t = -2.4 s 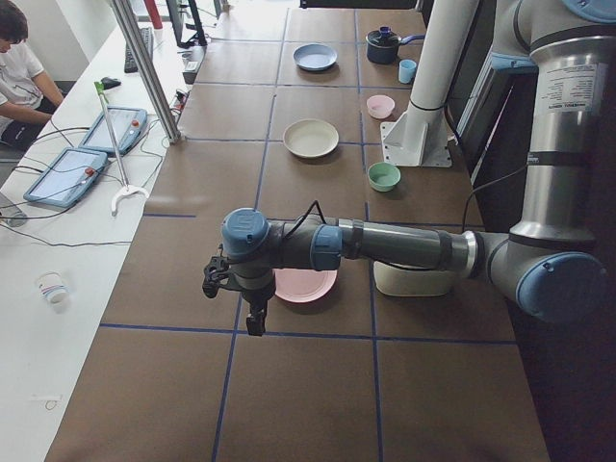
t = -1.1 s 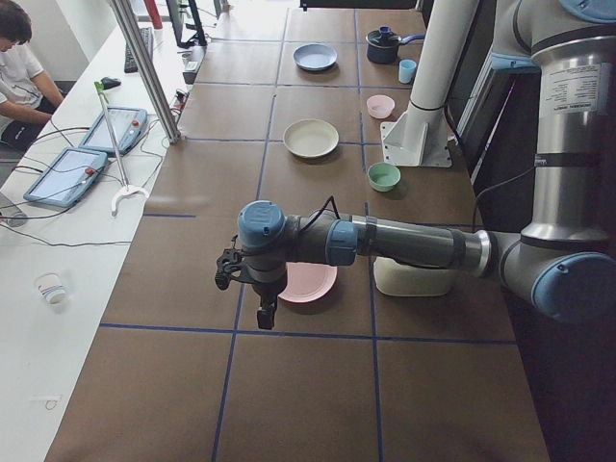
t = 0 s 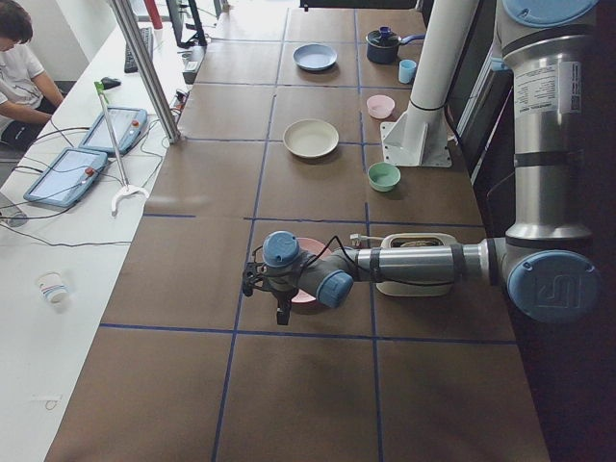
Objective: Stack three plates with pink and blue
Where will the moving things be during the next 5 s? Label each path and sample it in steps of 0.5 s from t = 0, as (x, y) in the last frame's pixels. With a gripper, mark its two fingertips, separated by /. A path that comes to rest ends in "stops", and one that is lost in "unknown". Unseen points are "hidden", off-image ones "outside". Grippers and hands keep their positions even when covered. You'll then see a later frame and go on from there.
pink plate: (303, 270) (303, 270) (297, 235) (287, 176) (294, 161) (302, 149) (311, 137) stops
blue plate: (315, 57) (315, 57) (315, 57) (315, 57) (315, 57) (315, 57) (315, 57) (315, 57) (315, 57) (312, 70) (307, 92)
left gripper: (282, 324)/(284, 320) (287, 314)/(288, 310) (280, 269)/(281, 265) (266, 201)/(268, 197) (272, 183)/(274, 179) (280, 168)/(282, 165) (289, 153)/(290, 150) stops
right gripper: (305, 12)/(307, 10) (306, 13)/(308, 11) (306, 14)/(308, 12) (305, 14)/(307, 12) (307, 20)/(309, 18) (309, 26)/(311, 23) (312, 32)/(313, 29) (313, 39)/(314, 36) (313, 46)/(314, 43) (312, 61)/(313, 58) (308, 80)/(310, 77)

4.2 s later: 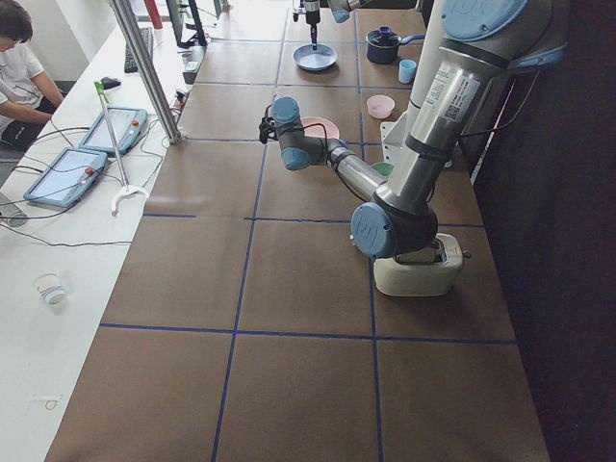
blue plate: (315, 57) (310, 78) (306, 100) (305, 115) (307, 124) (310, 133) stops
left gripper: (290, 151)/(292, 148) (289, 151)/(292, 147) (288, 150)/(292, 147) (286, 154)/(289, 150) (281, 161)/(285, 157) (277, 168)/(280, 164) (263, 217)/(268, 214) (245, 284)/(252, 281) (238, 323)/(247, 320) (245, 329)/(254, 325) (253, 335)/(261, 331)
right gripper: (314, 49)/(315, 46) (310, 68)/(312, 65) (307, 87)/(309, 85) (304, 94)/(306, 91) (301, 88)/(304, 84) (298, 82)/(303, 77) (297, 59)/(301, 55) (297, 28)/(300, 25) (297, 12)/(300, 10) stops

